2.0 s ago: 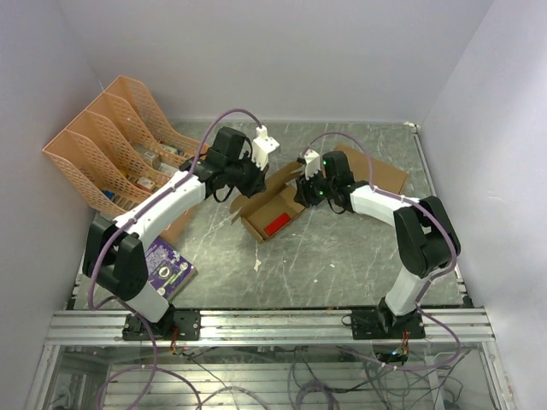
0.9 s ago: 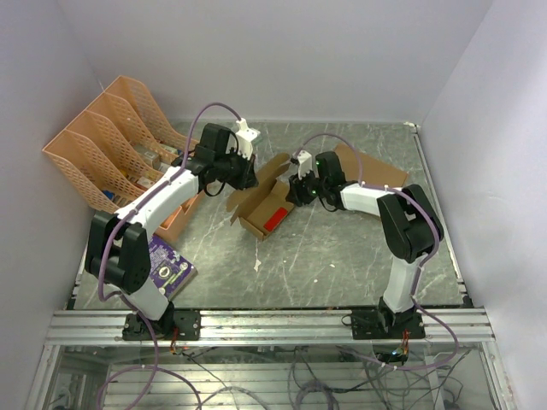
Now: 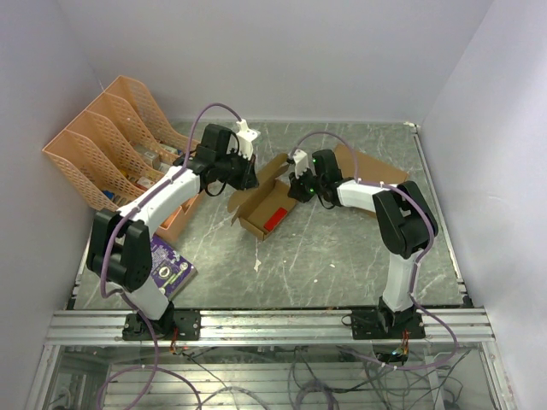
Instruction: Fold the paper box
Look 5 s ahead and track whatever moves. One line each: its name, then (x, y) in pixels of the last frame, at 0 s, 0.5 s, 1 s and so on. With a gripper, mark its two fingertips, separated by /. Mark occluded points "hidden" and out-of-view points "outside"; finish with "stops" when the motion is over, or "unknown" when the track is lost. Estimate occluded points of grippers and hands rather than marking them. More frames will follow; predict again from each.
open brown cardboard box: (262, 199) (262, 199) (261, 199) (261, 200) (261, 201) (261, 200) (261, 199) (262, 199) (265, 198) (272, 200) (275, 202)
robot's left gripper: (258, 185)/(258, 185) (258, 185)/(258, 185) (256, 184)/(256, 184) (256, 184)/(256, 184) (257, 185)/(257, 185) (257, 185)/(257, 185) (257, 184)/(257, 184) (257, 184)/(257, 184) (258, 184)/(258, 184) (264, 185)/(264, 185) (270, 188)/(270, 188)
robot's right gripper: (288, 194)/(290, 193) (285, 193)/(287, 192) (284, 193)/(285, 192) (285, 197)/(288, 193) (284, 195)/(289, 189) (286, 194)/(288, 192) (286, 194)/(286, 193) (289, 195)/(293, 191) (289, 182)/(299, 172) (315, 210)/(316, 210) (306, 204)/(307, 204)

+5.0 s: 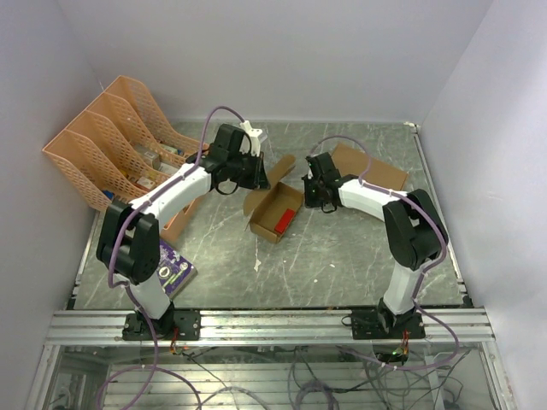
robot's left gripper: (270, 188)/(270, 188) (271, 190)/(271, 190) (273, 189)/(273, 189) (271, 187)/(272, 187) (247, 175)/(258, 175) (226, 165)/(226, 165) (255, 188)/(255, 188) (265, 192)/(265, 192) (269, 194)/(269, 194) stops

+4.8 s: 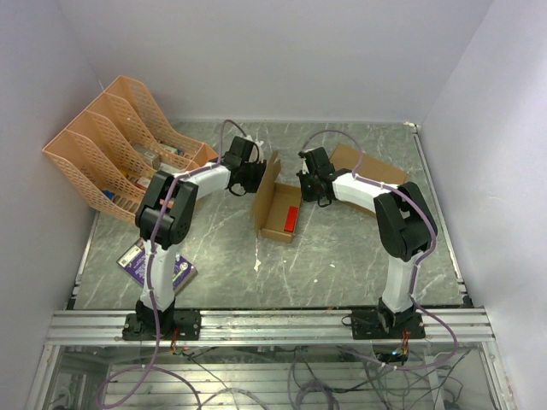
red rectangular block: (291, 219) (291, 219) (291, 219) (291, 219) (291, 219) (291, 219) (291, 219) (291, 219) (288, 226) (283, 231) (278, 232)
robot's left gripper: (273, 194)/(273, 194) (272, 193)/(272, 193) (271, 193)/(271, 193) (273, 194)/(273, 194) (274, 193)/(274, 193) (233, 180)/(235, 180) (212, 198)/(220, 196) (232, 239)/(232, 239) (259, 253)/(259, 253) (250, 242)/(250, 242) (232, 219)/(232, 219)
robot's right gripper: (303, 198)/(304, 198) (307, 197)/(308, 197) (307, 195)/(308, 195) (302, 194)/(303, 194) (302, 194)/(303, 194) (302, 189)/(314, 178) (293, 169)/(293, 167) (293, 184)/(293, 183) (296, 198)/(296, 198) (302, 212)/(302, 211) (309, 217)/(309, 216)

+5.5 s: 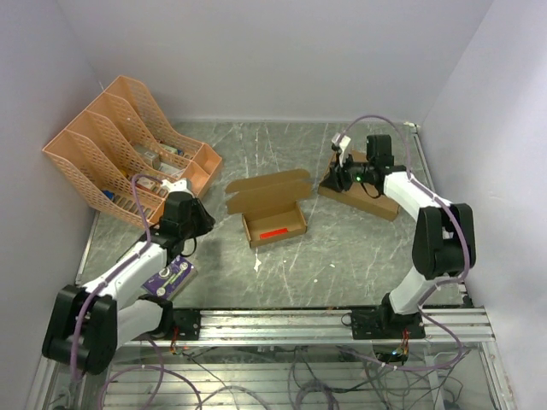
open brown cardboard box: (271, 208) (271, 208) (271, 208) (271, 208) (271, 208) (271, 208) (271, 205) (271, 201) (270, 195) (270, 190) (270, 189)
red rectangular block: (273, 233) (273, 233) (273, 233) (273, 233) (273, 233) (273, 233) (273, 233) (273, 230) (271, 222) (269, 216) (268, 214)
robot's left gripper: (208, 221)/(212, 220) (210, 200)/(213, 199) (203, 198)/(210, 197) (210, 189)/(227, 191) (223, 198)/(236, 203) (229, 199)/(236, 203) (235, 201)/(235, 201) (236, 198)/(236, 198) (236, 189)/(236, 189) (241, 184)/(241, 184) (240, 180)/(240, 180)
robot's right gripper: (321, 184)/(324, 179) (312, 173)/(313, 171) (317, 180)/(322, 168) (312, 188)/(314, 169) (309, 193)/(311, 177) (305, 192)/(306, 185) (304, 190)/(305, 189) (301, 190)/(301, 189) (297, 178)/(298, 177) (296, 179)/(297, 179) (295, 173)/(296, 173)

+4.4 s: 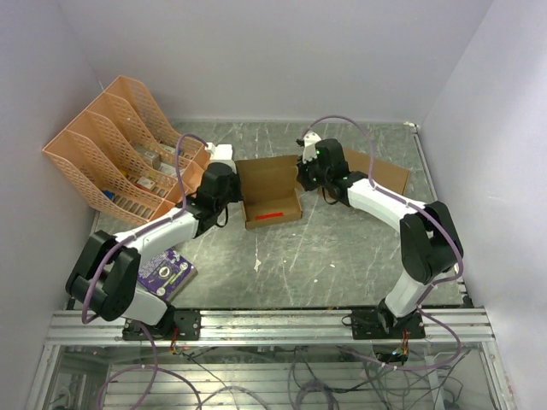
open brown cardboard box: (270, 190) (270, 189) (270, 188) (270, 189) (271, 195) (272, 200) (273, 201) (273, 204) (274, 208) (276, 212) (276, 213)
robot's left gripper: (241, 184)/(241, 184) (239, 181)/(239, 181) (241, 179)/(241, 179) (242, 182)/(242, 182) (243, 186)/(243, 186) (243, 190)/(243, 190) (244, 193)/(244, 193) (244, 195)/(244, 195) (244, 202)/(244, 202) (246, 204)/(246, 204) (246, 206)/(247, 206)
robot's right gripper: (297, 179)/(298, 178) (294, 175)/(296, 175) (296, 175)/(297, 175) (295, 179)/(296, 178) (297, 187)/(298, 186) (297, 190)/(298, 190) (298, 192)/(299, 192) (298, 195)/(299, 195) (298, 199)/(299, 199) (298, 207)/(301, 206) (298, 206)/(303, 205)

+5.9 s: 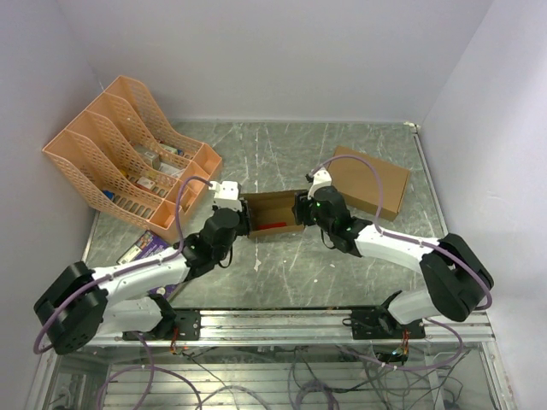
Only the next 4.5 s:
robot's left gripper: (239, 208)/(250, 209) (240, 208)/(253, 211) (235, 202)/(252, 207) (208, 180)/(228, 188) (217, 185)/(231, 200) (228, 187)/(237, 201) (234, 196)/(238, 202) (239, 196)/(241, 199) (245, 198)/(245, 198) (246, 196)/(246, 196)
robot's right gripper: (293, 208)/(307, 204) (295, 215)/(311, 207) (299, 217)/(315, 208) (308, 219)/(320, 199) (306, 202)/(313, 175) (307, 209)/(314, 182) (306, 207)/(314, 183) (306, 208)/(314, 184) (311, 201)/(319, 186) (315, 208)/(323, 193)

